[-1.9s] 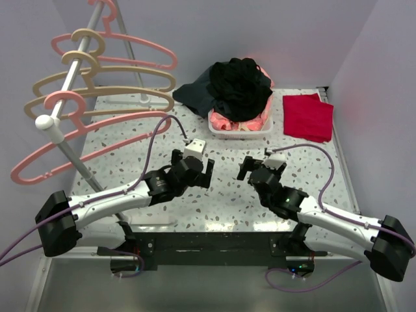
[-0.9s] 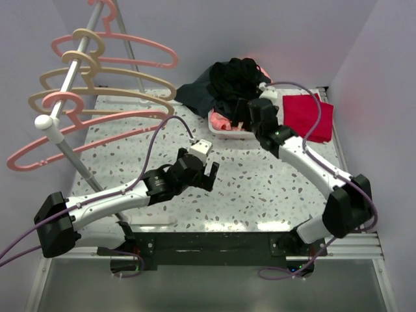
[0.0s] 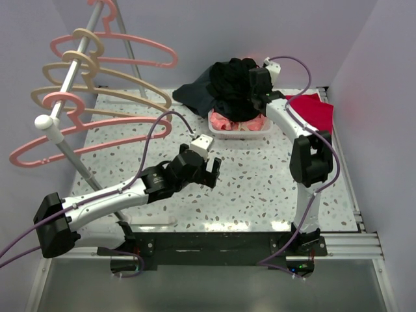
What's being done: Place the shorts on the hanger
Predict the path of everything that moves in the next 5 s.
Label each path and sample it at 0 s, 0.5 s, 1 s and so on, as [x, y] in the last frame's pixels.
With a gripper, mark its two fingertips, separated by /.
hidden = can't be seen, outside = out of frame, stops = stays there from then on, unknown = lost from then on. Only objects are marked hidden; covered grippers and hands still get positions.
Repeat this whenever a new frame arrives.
black shorts: [239, 88] [238, 88] [247, 88] [255, 99] [258, 109] [256, 115] [260, 124] [270, 125] [265, 171] [263, 186] [263, 187]
robot's left gripper: [197, 163]/[219, 173] [199, 163]/[220, 173] [202, 160]/[223, 171] [203, 155]/[225, 165] [226, 138]/[240, 144] [238, 140]/[251, 141] [244, 144]/[244, 144] [215, 96]/[215, 96] [231, 131]/[231, 131] [222, 183]/[223, 184] [220, 189]/[234, 198]
robot's right gripper: [257, 95]/[257, 95] [249, 60]/[249, 60] [260, 30]/[261, 30] [277, 37]/[277, 37] [276, 55]/[276, 55] [273, 59]/[273, 59] [287, 74]/[287, 74] [340, 86]/[340, 86] [293, 106]/[293, 106] [257, 139]/[278, 140] [195, 126]/[206, 107]

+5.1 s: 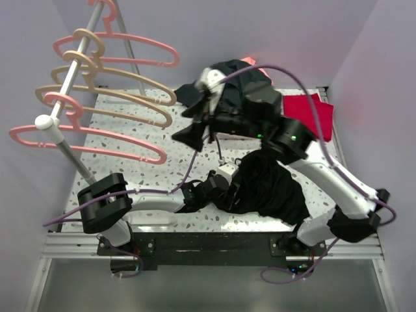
black shorts: [263, 187] [263, 187] [263, 187] [263, 187] [263, 187] [263, 187] [263, 187] [262, 187] [258, 186] [255, 183] [253, 182]
pink plastic hanger: [86, 136] [90, 133] [90, 126] [103, 105] [135, 110] [208, 111] [267, 116] [281, 133] [272, 141] [257, 161] [252, 174]
robot's left gripper: [220, 190]/[234, 199] [221, 191]/[235, 200] [221, 191]/[234, 200] [220, 188]/[237, 201] [219, 186]/[235, 201] [219, 186]/[235, 201] [218, 177]/[231, 185] [217, 183]/[231, 194] [214, 178]/[214, 178] [212, 140]/[212, 140] [211, 143]/[211, 143]
robot's right gripper: [174, 135]/[182, 115] [141, 154]/[144, 143] [145, 141]/[145, 140] [163, 131]/[163, 130] [190, 137]/[190, 136] [251, 145]/[252, 144] [301, 154]/[302, 154] [305, 166]/[306, 165] [304, 167]/[305, 166] [283, 185]/[283, 185] [280, 196]/[281, 195]

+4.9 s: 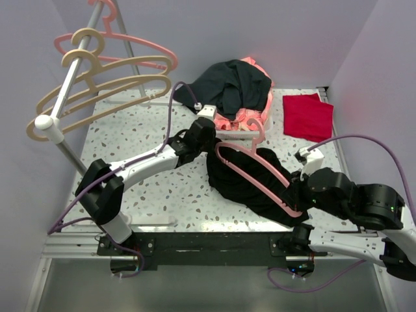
black shorts: [255, 183] [247, 182] [241, 179] [239, 177] [238, 177] [237, 177] [236, 177] [235, 177] [233, 177] [230, 177] [227, 177]
pink plastic hanger: [257, 172] [238, 179] [229, 172] [224, 172] [224, 170] [221, 171] [219, 170] [217, 167] [216, 155] [213, 145] [211, 145]
robot's left gripper: [210, 140]/[210, 140] [216, 157]/[216, 157] [205, 149]/[214, 152] [214, 148]/[227, 157] [224, 148]/[226, 149] [218, 150]/[221, 151] [216, 149]/[219, 151] [214, 148]/[217, 150] [209, 133]/[213, 134] [206, 127]/[209, 127] [200, 125]/[203, 125]
robot's right gripper: [281, 194]/[282, 193] [260, 200]/[260, 199] [248, 196]/[249, 196] [243, 196]/[244, 195] [242, 195]/[243, 194] [236, 187]/[252, 180] [242, 155]/[256, 157] [238, 156]/[241, 156] [251, 161]/[251, 161] [259, 167]/[259, 167] [266, 169]/[266, 169]

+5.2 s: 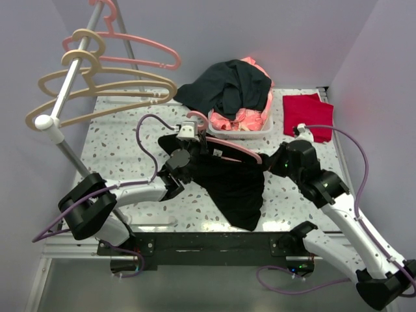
black shorts: [226, 177] [228, 169] [233, 159] [228, 159] [220, 164] [221, 165] [222, 165] [222, 165] [229, 168] [226, 168] [205, 161]
pink plastic hanger: [211, 147] [214, 139] [218, 128] [218, 131] [214, 135] [214, 137] [217, 139] [218, 138] [226, 138] [222, 137] [192, 131]
robot's left gripper: [201, 127]/[204, 128] [207, 127]/[211, 127] [220, 110]/[224, 110] [221, 114]/[226, 115] [220, 119]/[224, 121] [223, 122]/[227, 124] [226, 123]/[230, 125] [226, 123]/[230, 125] [220, 123]/[242, 143] [241, 189]/[247, 218] [253, 210]/[259, 236]
robot's right gripper: [267, 161]/[267, 161] [264, 145]/[264, 145] [274, 114]/[274, 114] [273, 137]/[288, 132] [264, 161]/[281, 149] [254, 167]/[268, 155] [245, 177]/[255, 165] [249, 170]/[252, 168] [253, 173]/[255, 170] [253, 173]/[255, 171] [236, 160]/[238, 157]

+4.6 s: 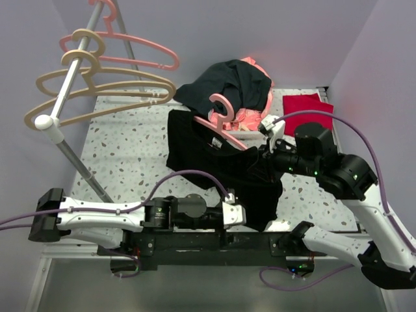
black shorts: [225, 166] [197, 160] [162, 158] [130, 155] [113, 152] [104, 155] [102, 156] [102, 161] [104, 164] stops
pink plastic hanger: [218, 135] [182, 129] [144, 124] [109, 120] [90, 120] [83, 122] [78, 124] [76, 129] stops
robot's left gripper: [246, 208]/[249, 237] [253, 205]/[261, 230] [252, 193]/[263, 215] [244, 191]/[257, 212] [244, 188]/[257, 209] [244, 188]/[257, 209] [244, 189]/[257, 209] [244, 189]/[258, 210] [236, 183]/[253, 201] [216, 183]/[237, 195] [210, 181]/[232, 192]
robot's right gripper: [249, 169]/[251, 166] [228, 158]/[229, 155] [184, 152]/[185, 149] [163, 147]/[164, 144] [141, 145]/[143, 141] [136, 144]/[137, 140] [130, 148]/[132, 144] [128, 151]/[135, 133] [175, 139]/[196, 113] [244, 144]/[272, 139] [248, 170]/[272, 171]

